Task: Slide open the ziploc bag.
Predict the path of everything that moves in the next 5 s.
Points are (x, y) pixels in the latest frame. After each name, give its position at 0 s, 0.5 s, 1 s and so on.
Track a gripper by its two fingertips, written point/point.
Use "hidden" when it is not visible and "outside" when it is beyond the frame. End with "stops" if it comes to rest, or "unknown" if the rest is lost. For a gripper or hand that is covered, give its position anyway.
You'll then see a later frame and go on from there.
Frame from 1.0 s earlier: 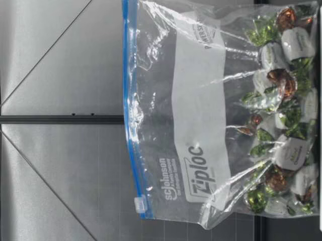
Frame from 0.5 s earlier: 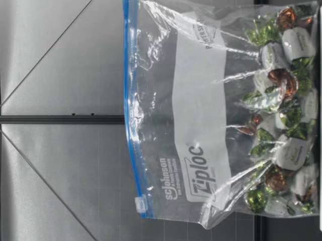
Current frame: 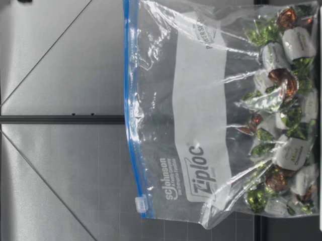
clear ziploc bag of candies: (220, 110) (220, 110) (221, 110) (222, 109) (222, 109) (222, 109) (223, 110) (226, 110) stops
left gripper: outside (7, 151)/(21, 147) (63, 179)/(74, 173) (112, 203)/(121, 194) (128, 210)/(139, 197) (131, 210)/(142, 198) (141, 208)/(145, 200) (144, 165)/(146, 161) (150, 67)/(151, 66) (151, 10)/(148, 16) (146, 17)/(143, 22)
right gripper: outside (154, 230)/(170, 227) (155, 217)/(163, 217) (157, 206)/(159, 208) (158, 207)/(160, 209) (160, 207)/(162, 209) (161, 208)/(163, 210) (162, 210)/(164, 212) (162, 210)/(164, 212) (161, 211)/(163, 213) (154, 212)/(156, 214)

